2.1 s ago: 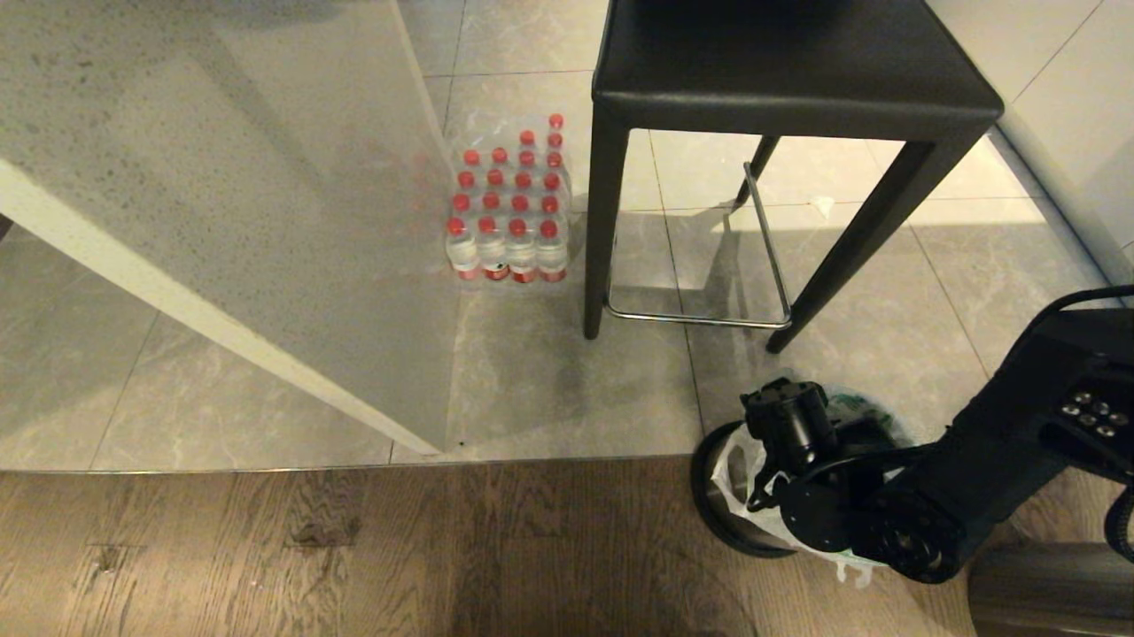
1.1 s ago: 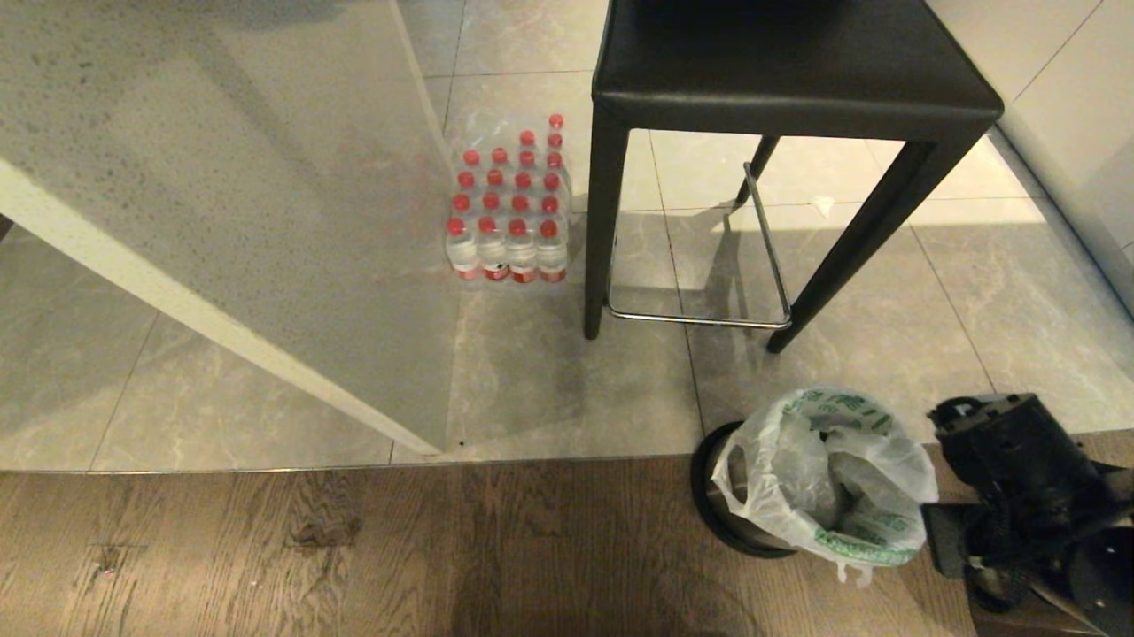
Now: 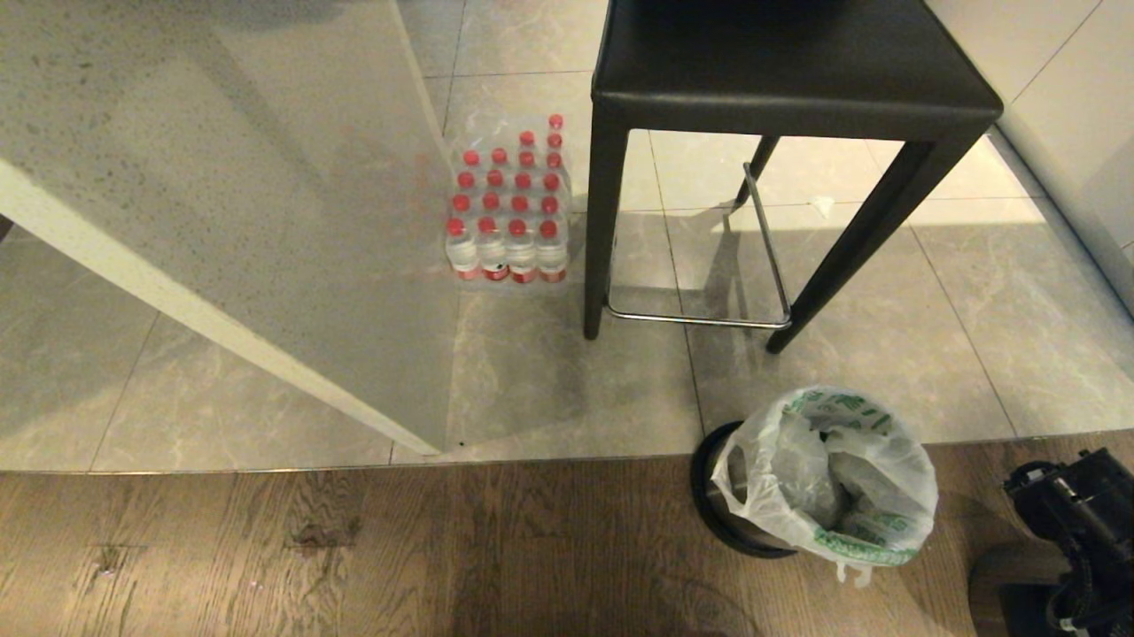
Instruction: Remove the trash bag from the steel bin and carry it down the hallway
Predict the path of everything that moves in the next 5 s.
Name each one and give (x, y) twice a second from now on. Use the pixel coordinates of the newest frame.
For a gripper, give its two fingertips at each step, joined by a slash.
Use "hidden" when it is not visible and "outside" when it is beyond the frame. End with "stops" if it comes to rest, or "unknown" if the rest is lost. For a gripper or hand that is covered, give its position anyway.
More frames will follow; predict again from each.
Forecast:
robot's right gripper: (1036, 609)/(1039, 609) (1050, 605)/(1053, 605) (938, 539)/(1005, 536) (870, 499)/(952, 489) (833, 488)/(912, 464) (883, 511)/(975, 488) (981, 513)/(1107, 548) (1010, 525)/(1129, 597) (995, 507)/(1094, 582) (963, 517)/(1002, 529) (967, 531)/(970, 530)

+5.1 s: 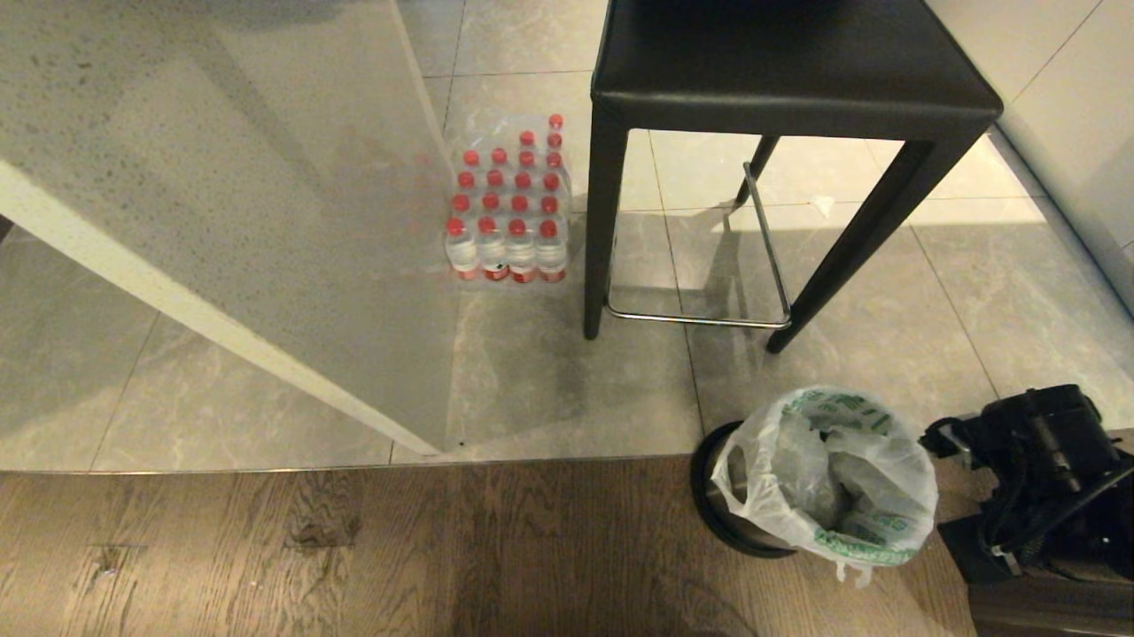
robot's right gripper: (963, 529)/(966, 528) (919, 510)/(920, 509) (863, 462)/(865, 460) (868, 453)/(869, 451) (876, 469)/(889, 450) (863, 487)/(892, 436) (863, 484)/(894, 420) (860, 493)/(891, 425) (857, 490)/(889, 421) (857, 475)/(888, 417) (873, 446)/(874, 443)

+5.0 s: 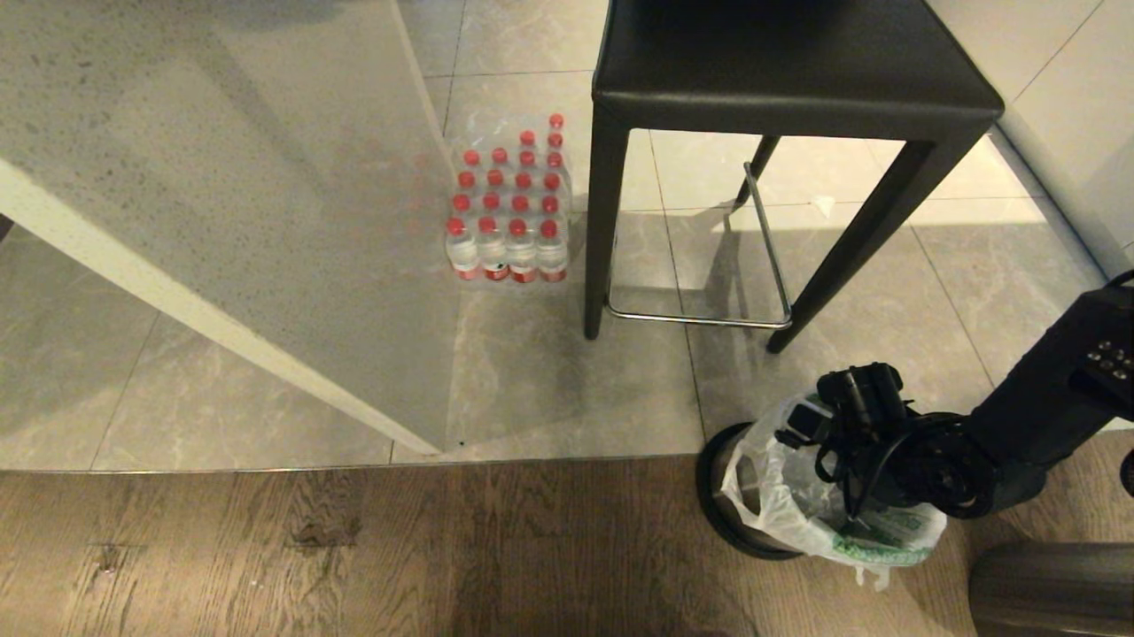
white plastic trash bag with green print: (836, 485) (839, 487) (841, 490) (843, 493) (842, 503) (845, 516) (854, 522) (861, 520) (859, 518) (854, 512) (849, 504)
robot's right gripper: (873, 446)/(874, 443) (870, 434)/(871, 433) (884, 448)/(885, 446) (849, 445)/(850, 443) (812, 455)/(814, 453) (813, 488)/(815, 486) (856, 542)/(858, 540) (914, 506)/(916, 505) (921, 506)/(923, 505) (832, 494)/(834, 493) (802, 502)/(804, 501)

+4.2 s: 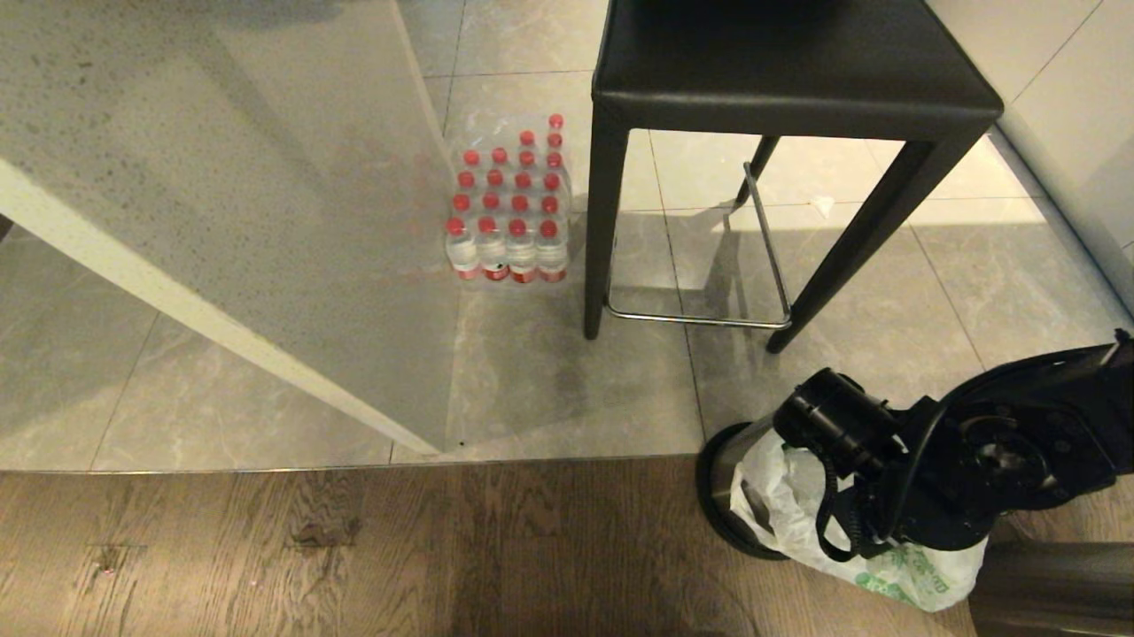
white plastic trash bag with green print: (858, 517) (852, 509) (847, 501) (842, 493) (840, 488) (837, 484) (831, 482) stops
robot's right gripper: (885, 494)/(887, 493) (811, 501)/(813, 499) (802, 506)/(804, 504) (780, 520)/(824, 485) (821, 539)/(886, 481) (814, 563)/(875, 488) (797, 574)/(845, 494) (757, 555)/(800, 484) (774, 547)/(809, 482) (776, 536)/(812, 476) (775, 524)/(813, 468)

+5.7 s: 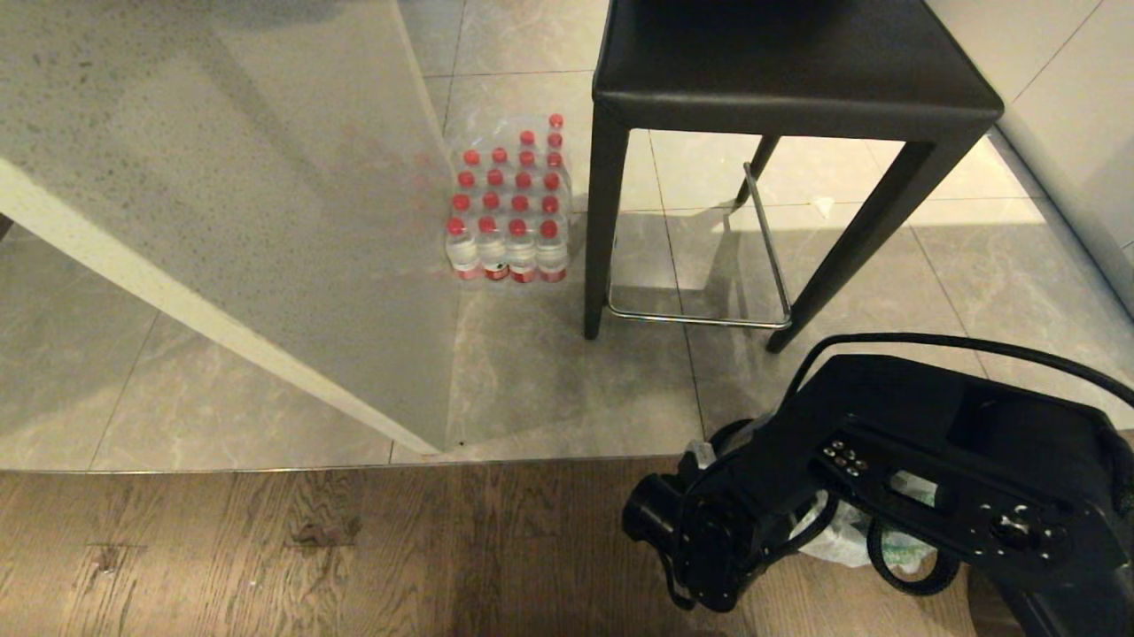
white plastic trash bag with green print: (833, 476) (844, 470) (852, 467) (858, 467) (856, 469) (855, 469) (851, 469) (847, 469) (847, 465) (855, 462) (865, 459)
steel bin with black base: (822, 474) (831, 469) (836, 465) (836, 465) (836, 465) (836, 465) (836, 465) (836, 465) (835, 461) (839, 458) (844, 455)
robot's right gripper: (776, 504)/(817, 450) (788, 496)/(834, 440) (808, 489)/(859, 430) (830, 476)/(889, 416) (874, 474)/(942, 415) (859, 481)/(933, 423) (795, 488)/(858, 431) (786, 495)/(841, 439) (796, 485)/(852, 432) (807, 471)/(867, 420) (824, 469)/(889, 417)

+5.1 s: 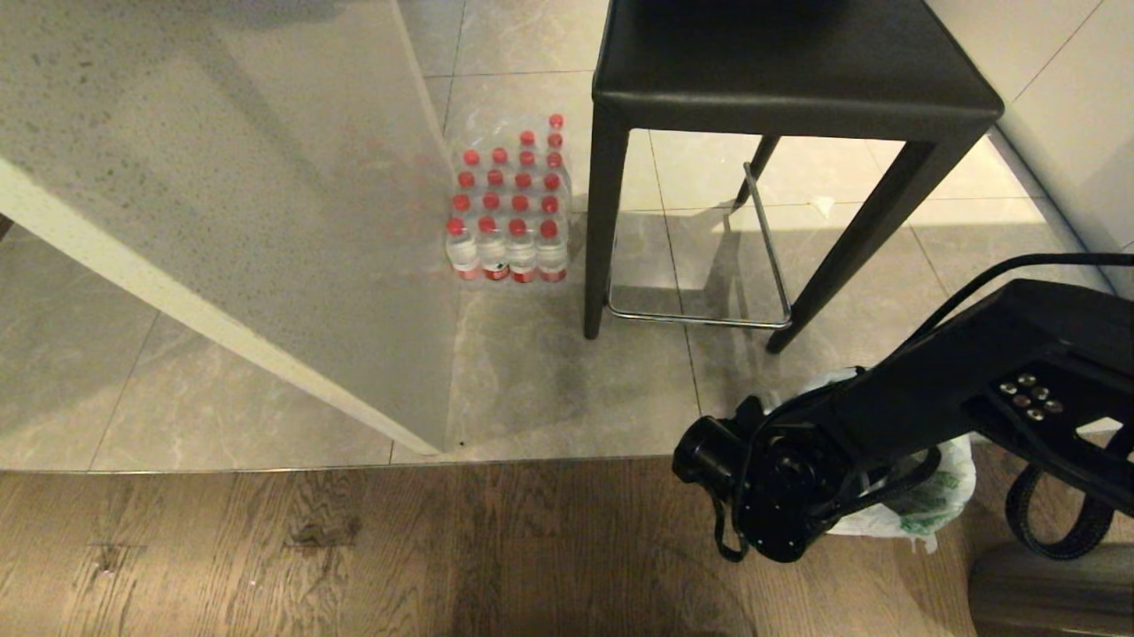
white plastic trash bag with green print: (866, 458) (874, 456) (882, 455) stops
robot's right gripper: (827, 468)/(892, 417) (849, 462)/(919, 413) (885, 457)/(960, 411) (892, 456)/(972, 416) (864, 438)/(952, 411) (914, 425)/(1014, 412) (913, 438)/(1020, 439) (907, 431)/(1009, 444) (882, 405)/(971, 438) (879, 382)/(962, 423) (845, 373)/(924, 416)

